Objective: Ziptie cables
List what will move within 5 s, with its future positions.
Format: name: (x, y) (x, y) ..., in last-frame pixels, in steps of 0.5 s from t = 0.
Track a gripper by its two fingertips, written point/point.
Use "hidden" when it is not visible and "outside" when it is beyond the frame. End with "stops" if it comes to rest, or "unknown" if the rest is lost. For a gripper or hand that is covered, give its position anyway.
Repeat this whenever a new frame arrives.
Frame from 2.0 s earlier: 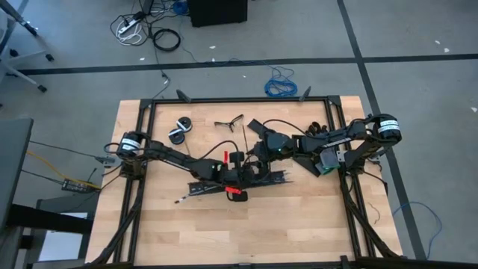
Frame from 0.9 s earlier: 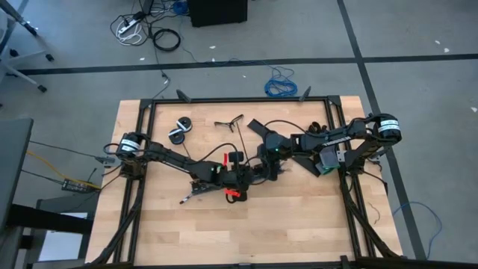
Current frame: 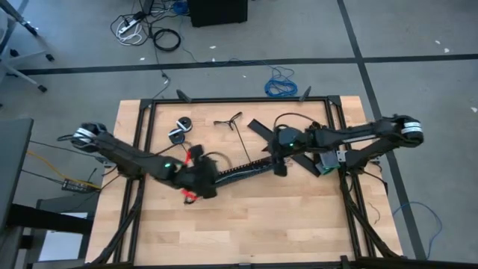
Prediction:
black duct cover strip: (285, 148) (285, 148) (285, 148) (285, 148) (285, 148) (282, 144) (280, 133) (270, 118) (259, 128) (255, 136) (254, 137)
robot's left gripper: (217, 162)/(220, 171) (217, 163)/(221, 171) (218, 156)/(223, 163) (219, 152)/(223, 159) (220, 155)/(224, 162) (220, 156)/(224, 163) (217, 150)/(222, 156) (227, 144)/(229, 153) (226, 120)/(230, 128) (216, 121)/(221, 129) (226, 133)/(228, 142)
robot's right gripper: (261, 160)/(261, 152) (281, 145)/(283, 138) (283, 136)/(286, 131) (277, 130)/(280, 126) (274, 136)/(277, 130) (274, 138)/(274, 137) (274, 116)/(274, 116) (271, 112)/(271, 112) (257, 123)/(257, 123) (256, 131)/(256, 130) (256, 131)/(256, 131)

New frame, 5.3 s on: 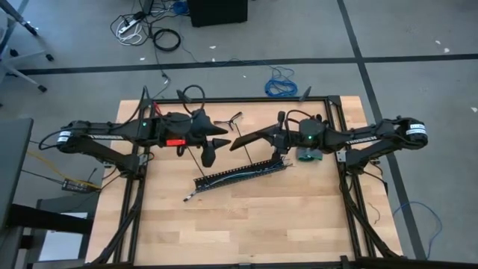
black duct cover strip: (254, 137) (249, 137) (245, 137) (245, 137) (243, 138) (248, 136) (254, 139) (256, 140) (251, 143) (259, 149) (263, 151)
robot's left gripper: (228, 131)/(230, 140) (228, 131)/(231, 140) (224, 131)/(228, 139) (227, 134)/(231, 142) (230, 136)/(230, 136) (226, 138)/(226, 138) (236, 150)/(236, 150) (242, 150)/(242, 150) (226, 155)/(226, 155) (230, 160)/(230, 160) (235, 161)/(235, 161)
robot's right gripper: (255, 133)/(255, 133) (252, 134)/(252, 134) (253, 132)/(253, 132) (252, 132)/(252, 132) (251, 138)/(252, 133) (256, 145)/(253, 129) (265, 140)/(259, 126) (264, 138)/(261, 123) (269, 140)/(268, 127) (262, 150)/(260, 137) (259, 161)/(255, 148)

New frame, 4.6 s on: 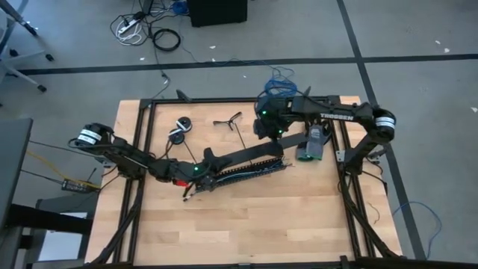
black duct cover strip: (261, 150) (264, 151) (266, 152) (267, 153) (268, 154) (269, 152) (272, 151) (274, 158) (277, 161) stops
robot's left gripper: (232, 160)/(232, 160) (236, 161)/(236, 161) (236, 161)/(236, 161) (236, 161)/(236, 161) (236, 161)/(236, 161) (234, 155)/(234, 157) (224, 149)/(224, 152) (213, 144)/(215, 150) (230, 155)/(230, 161) (239, 167)/(239, 172) (239, 169)/(239, 174)
robot's right gripper: (261, 153)/(259, 140) (259, 163)/(255, 149) (258, 165)/(254, 151) (257, 164)/(253, 150) (257, 162)/(254, 152) (257, 162)/(254, 152) (261, 158)/(259, 148) (265, 164)/(262, 154) (265, 172)/(262, 161) stops

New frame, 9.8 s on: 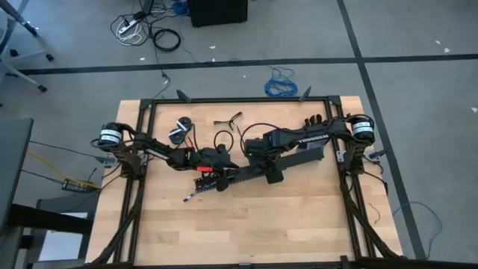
robot's right gripper: (266, 173)/(263, 163) (266, 173)/(262, 162) (264, 173)/(260, 162) (263, 172)/(259, 160) (261, 171)/(256, 159) (257, 171)/(253, 159) (255, 169)/(251, 157) (263, 169)/(259, 157) stops

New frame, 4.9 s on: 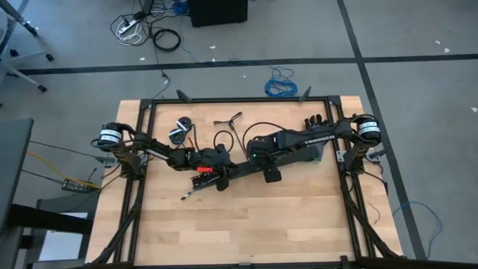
black duct cover strip: (274, 161) (274, 159) (273, 157) (273, 155) (273, 155) (270, 151) stops
robot's right gripper: (264, 172)/(261, 157) (264, 170)/(261, 156) (264, 169)/(262, 155) (263, 166)/(261, 157) (264, 166)/(262, 159) (263, 159)/(263, 158) (262, 149)/(262, 149) (285, 143)/(284, 140) (290, 147)/(287, 136) (287, 138)/(284, 130) (290, 131)/(290, 131)

